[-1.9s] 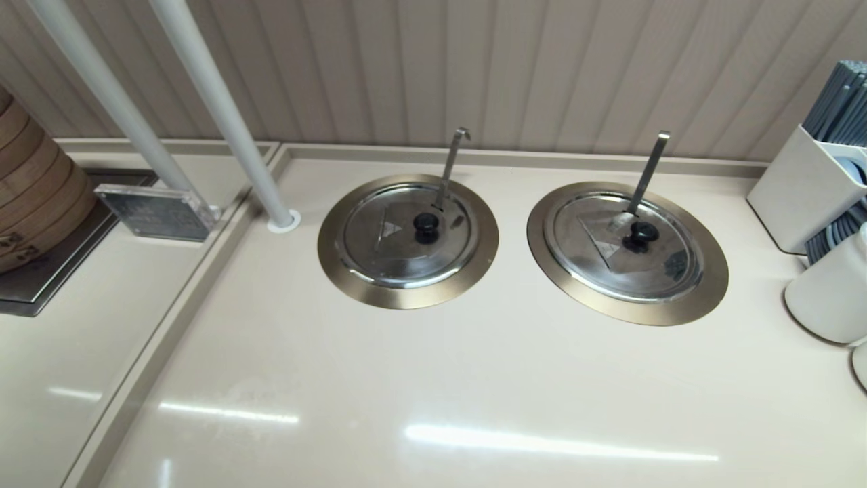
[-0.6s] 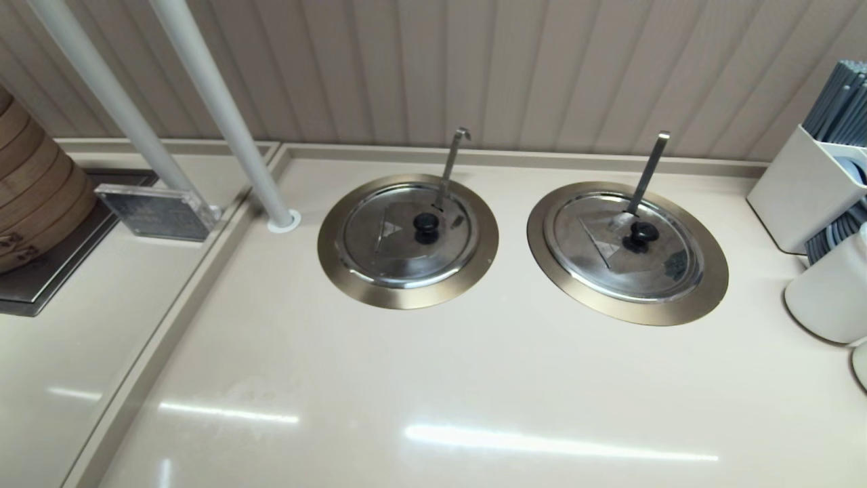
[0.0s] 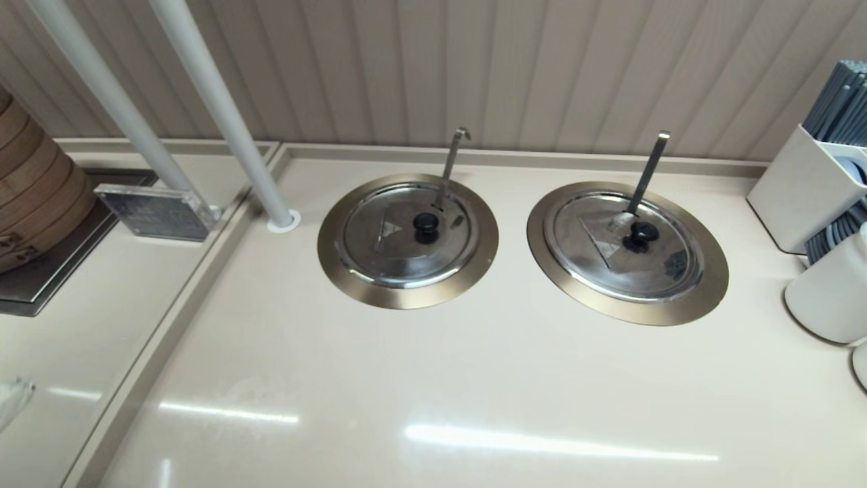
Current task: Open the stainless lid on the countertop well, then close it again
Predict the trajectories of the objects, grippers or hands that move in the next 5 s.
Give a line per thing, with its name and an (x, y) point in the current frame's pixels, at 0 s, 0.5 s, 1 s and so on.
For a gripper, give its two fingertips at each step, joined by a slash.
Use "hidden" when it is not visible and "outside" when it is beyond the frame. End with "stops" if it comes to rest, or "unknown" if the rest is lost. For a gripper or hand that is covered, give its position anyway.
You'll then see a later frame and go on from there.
robot's left gripper: (12, 382)/(16, 383) (153, 227)/(156, 227) (268, 184)/(271, 184) (308, 197)/(311, 197) (322, 211)/(366, 214) (345, 209)/(401, 209) (378, 216)/(438, 218) (397, 227)/(457, 232) (387, 221)/(446, 226) (378, 222)/(436, 225) (373, 222)/(431, 225)

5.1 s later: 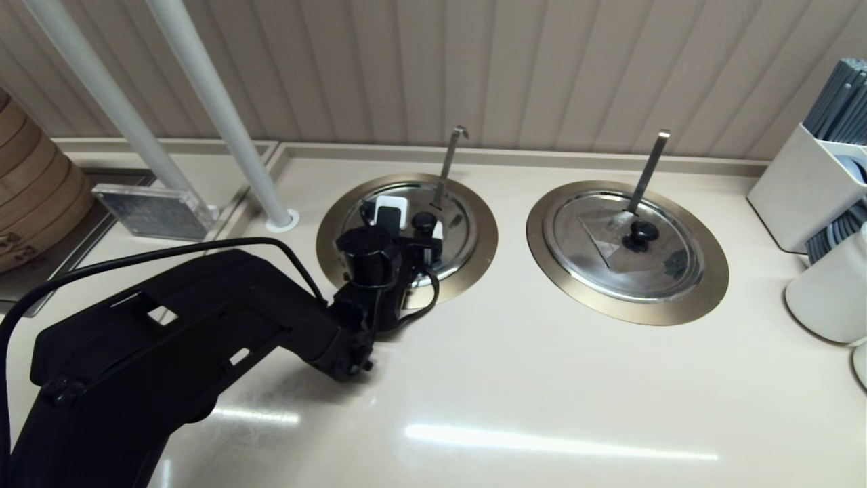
robot's left gripper: (372, 222)/(430, 225) (370, 221)/(429, 225) (370, 220)/(429, 224) (366, 216)/(426, 219) (344, 212)/(379, 215) (363, 206)/(365, 206) (396, 216)/(398, 217) (392, 222)/(430, 227) (393, 226)/(444, 233) (382, 228)/(437, 234) (374, 228)/(428, 234)

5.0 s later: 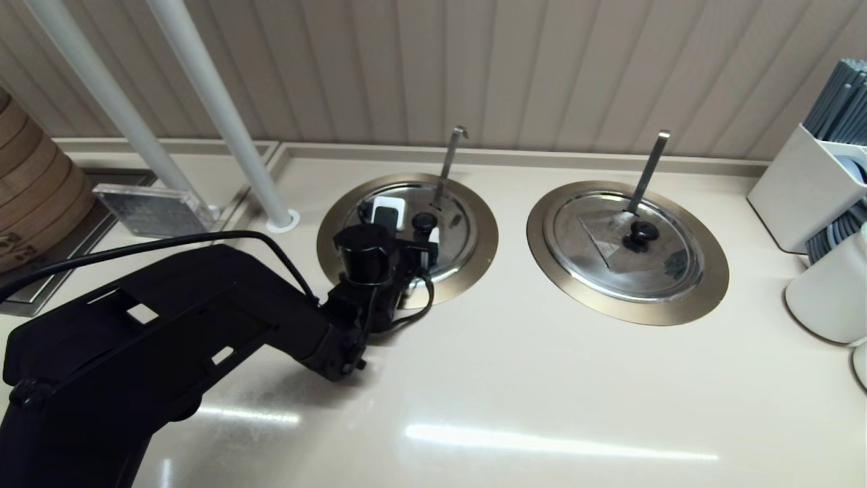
hinged stainless lid with black knob: (417, 229) (416, 227) (412, 223) (404, 218) (393, 215) (380, 214) (367, 214) (356, 218) (348, 228) stops
robot's left gripper: (374, 228)/(428, 234) (370, 219)/(427, 224) (365, 209)/(424, 213) (348, 195)/(410, 197) (327, 188)/(391, 188) (304, 187)/(369, 186) (281, 188)/(348, 185) (254, 204)/(324, 198) (202, 217)/(275, 206) (228, 218)/(300, 214) (308, 164)/(374, 167)

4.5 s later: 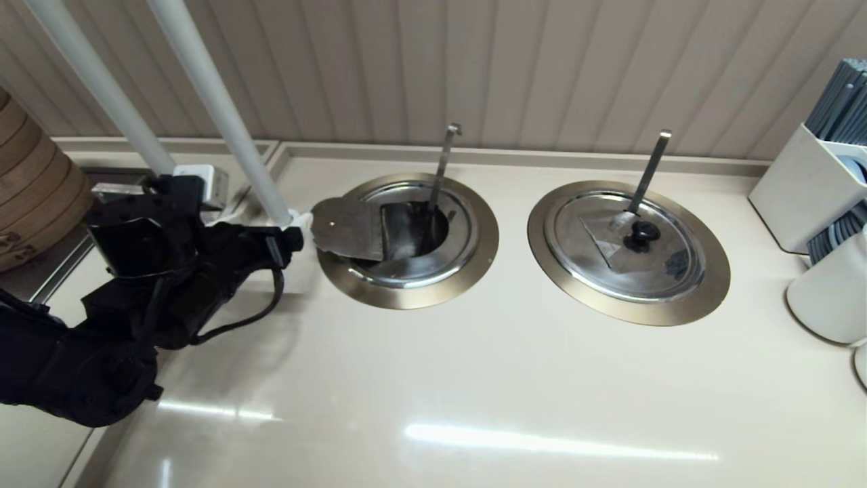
steel ladle with hooked handle: (438, 179) (438, 179) (438, 179) (438, 179) (438, 179) (437, 179) (437, 178) (433, 175) (423, 169) (413, 162) (409, 174)
robot's left gripper: (234, 216)/(305, 214) (313, 161)/(379, 165) (374, 178)/(429, 188) (394, 184)/(446, 193) (411, 185)/(462, 194) (418, 185)/(459, 193) (435, 189)/(441, 190) (433, 177)/(439, 178) (420, 168)/(423, 168) (412, 158)/(414, 158) (416, 168)/(418, 168)

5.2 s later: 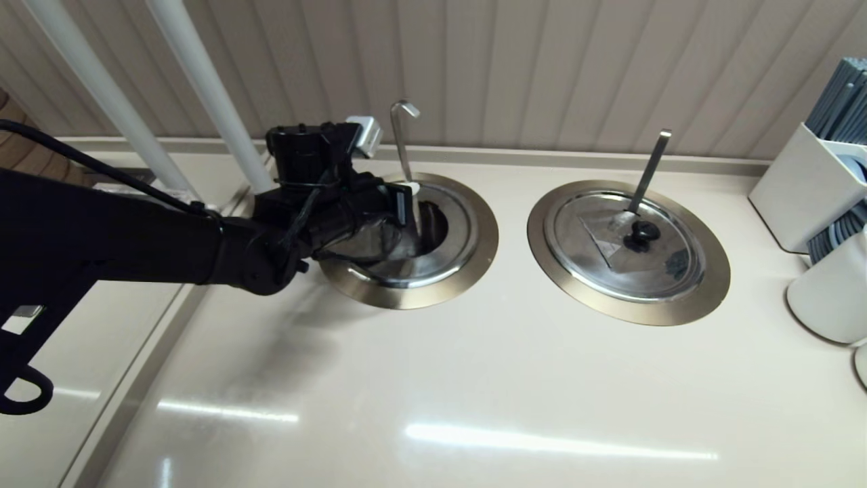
steel ladle with hooked handle: (409, 182) (401, 169) (397, 172) (394, 182) (399, 170) (395, 176) (389, 186) (405, 181) (420, 177) (428, 179) (434, 180)
robot's left gripper: (411, 182)/(412, 182) (385, 157)/(387, 158) (406, 165)/(408, 165) (394, 173)/(396, 173) (393, 155)/(395, 155) (407, 173)/(409, 173) (389, 180)/(391, 180) (408, 172)/(410, 173) (421, 175)/(423, 176) (432, 182)/(433, 182) (429, 183)/(431, 183)

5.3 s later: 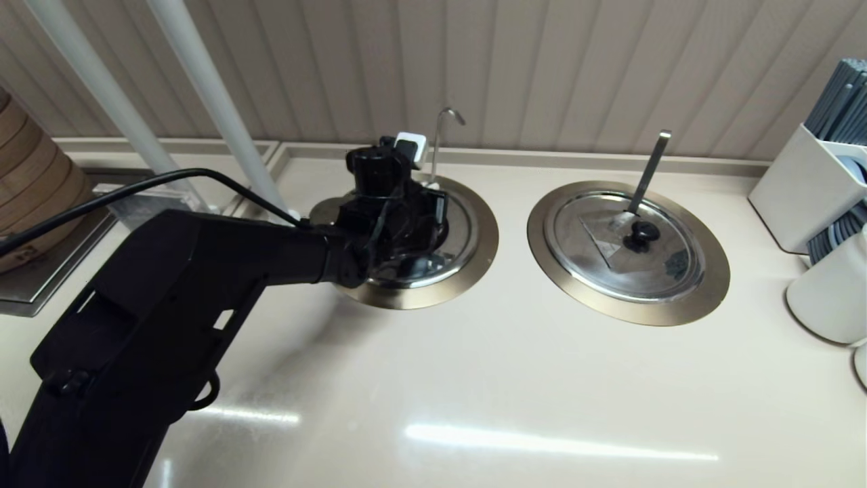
hinged stainless lid with black knob: (348, 228) (348, 228) (348, 228) (348, 228) (348, 228) (348, 228) (348, 228) (348, 228) (351, 224) (365, 215) (383, 213)
steel ladle with hooked handle: (432, 180) (446, 185) (450, 195) (455, 212) (457, 220) stops
robot's left gripper: (426, 183)/(433, 185) (411, 180)/(447, 186) (397, 189)/(446, 195) (376, 187)/(431, 190) (329, 190)/(389, 185) (288, 206)/(344, 185) (291, 227)/(344, 203) (302, 228)/(354, 205) (321, 211)/(373, 188) (345, 190)/(399, 166) (376, 184)/(431, 161)

